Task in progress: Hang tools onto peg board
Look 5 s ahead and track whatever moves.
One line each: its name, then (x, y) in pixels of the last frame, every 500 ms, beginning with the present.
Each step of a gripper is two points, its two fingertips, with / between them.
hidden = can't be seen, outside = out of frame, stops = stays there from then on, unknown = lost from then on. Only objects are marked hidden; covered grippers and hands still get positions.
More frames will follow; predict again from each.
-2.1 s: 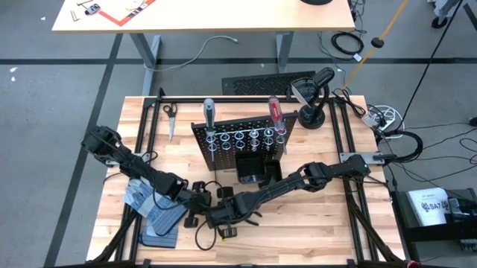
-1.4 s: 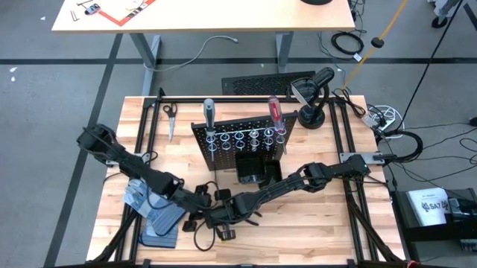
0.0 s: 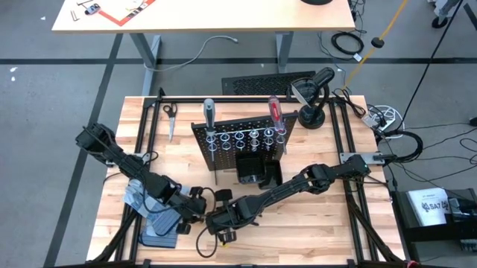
robot's left gripper: (204, 216)/(202, 222) (203, 216)/(201, 224) (205, 214)/(202, 223) (206, 213)/(203, 222) (202, 208)/(199, 218) (202, 207)/(199, 216) (200, 206)/(197, 215) (197, 206)/(195, 216) (197, 209)/(194, 218) (201, 214)/(198, 223) (201, 214)/(200, 216)

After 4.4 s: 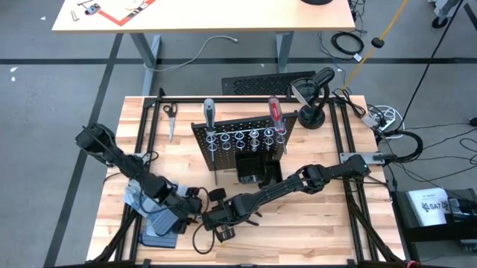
robot's left gripper: (200, 214)/(197, 223) (201, 213)/(200, 219) (201, 214)/(201, 215) (204, 214)/(203, 215) (206, 213)/(206, 214) (206, 213)/(205, 214) (206, 213)/(206, 214) (207, 214)/(207, 215) (209, 216)/(208, 217) stops

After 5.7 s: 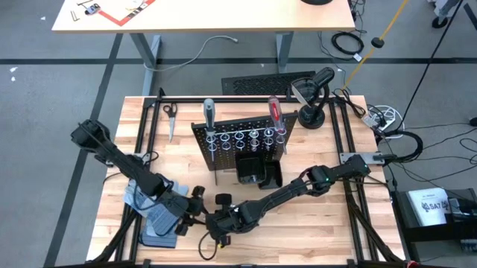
small silver wrench: hidden hidden hidden hidden hidden (212, 196) (208, 179) (186, 180) (195, 152) (215, 139) (233, 131)
robot's left gripper: (209, 216)/(205, 225) (206, 204)/(203, 214) (202, 195)/(200, 205) (195, 191)/(192, 200) (193, 187)/(190, 197) stops
robot's right gripper: (212, 217)/(212, 217) (211, 218)/(211, 218) (208, 220)/(208, 220) (202, 215)/(202, 215) (208, 201)/(208, 201) (217, 198)/(217, 198) (221, 172)/(221, 172) (188, 181)/(188, 181) (196, 145)/(196, 145) (215, 138)/(215, 138) (244, 138)/(244, 138)

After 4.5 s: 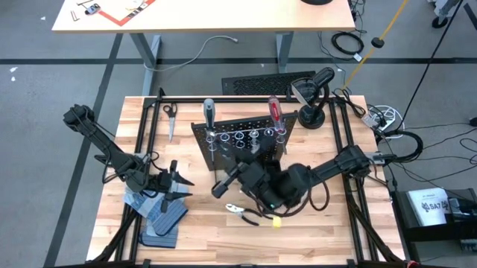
small silver wrench: (215, 139) (233, 131) (232, 126) (229, 122) (231, 121) (233, 121) (234, 121) (235, 123) (235, 128) stops
robot's right gripper: (215, 138)/(215, 138) (244, 138)/(244, 138) (228, 130)/(228, 130) (232, 122)/(232, 122) (231, 119)/(231, 119) (231, 115)/(231, 115) (235, 121)/(235, 121) (236, 125)/(236, 125) (236, 130)/(236, 130) (237, 132)/(237, 132) (234, 134)/(234, 134)

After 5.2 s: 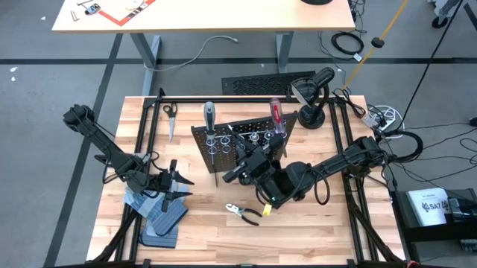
small silver wrench: (233, 132) (234, 133) (235, 135) (235, 138) (234, 141) (236, 143) (241, 144) stops
robot's right gripper: (234, 134)/(234, 134) (236, 135)/(236, 135) (237, 139)/(237, 139) (237, 141)/(237, 141) (235, 142)/(235, 142) (238, 143)/(239, 142) (240, 142)/(242, 141) (239, 143)/(246, 138) (235, 154)/(246, 143) (252, 188)/(261, 175) (254, 233)/(257, 219)

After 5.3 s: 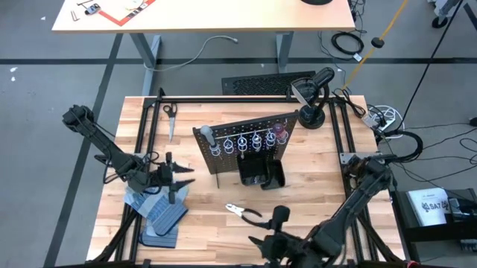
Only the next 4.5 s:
robot's left gripper: (194, 171)/(195, 180) (199, 165)/(200, 174) (202, 160)/(203, 169) (206, 159)/(207, 168) (209, 154)/(211, 162) (208, 149)/(211, 157) (206, 151)/(208, 159) (200, 148)/(202, 157) (186, 140)/(187, 150) (172, 132)/(172, 144)
robot's right gripper: (249, 234)/(252, 222) (240, 233)/(243, 223) (238, 228)/(241, 219) (237, 227)/(241, 217) (237, 227)/(241, 218) (237, 228)/(241, 218) (237, 227)/(240, 217) (237, 224)/(240, 216) (231, 213)/(231, 212) (241, 188)/(241, 188)

